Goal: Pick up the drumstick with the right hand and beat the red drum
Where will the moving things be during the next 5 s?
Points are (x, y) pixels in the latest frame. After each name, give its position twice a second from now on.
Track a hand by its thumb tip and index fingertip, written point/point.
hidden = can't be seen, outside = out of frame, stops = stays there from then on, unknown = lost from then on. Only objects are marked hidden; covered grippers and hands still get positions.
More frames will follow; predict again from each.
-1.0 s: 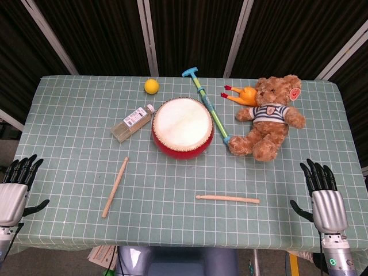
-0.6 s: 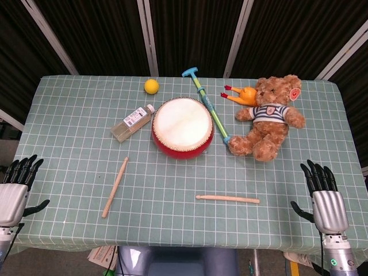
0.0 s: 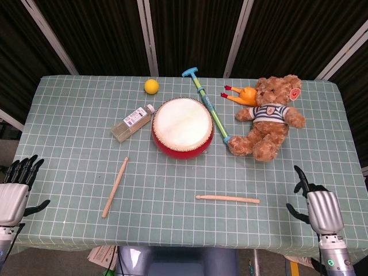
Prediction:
wooden drumstick: (228, 199) (228, 199) (228, 199) (228, 199) (228, 199) (227, 198) (223, 191) (220, 167) (220, 132) (216, 105) (210, 127)
right hand: (287, 204)/(295, 166) (261, 208)/(261, 186) (245, 204)/(244, 191) (242, 202)/(242, 192) (245, 201)/(245, 194) (247, 199)/(247, 195) (246, 194)/(247, 190) (245, 174)/(247, 169) (243, 145)/(245, 140) (235, 123)/(237, 118) (234, 133)/(236, 127)

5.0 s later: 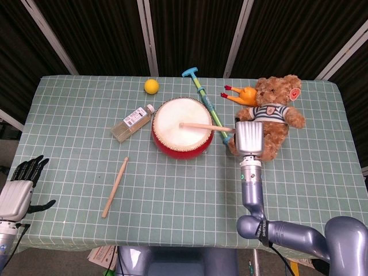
wooden drumstick: (211, 128) (199, 124) (205, 108) (213, 102) (201, 131) (200, 128) (221, 162) (233, 183) stops
right hand: (235, 133)/(236, 127) (224, 128)/(225, 122) (225, 121)/(228, 116) (226, 120)/(229, 115) (222, 131)/(223, 125) (225, 130)/(226, 125) (246, 163)/(247, 157) (257, 186)/(258, 180) (258, 188)/(259, 182) (263, 185)/(263, 164) (269, 180)/(270, 154)

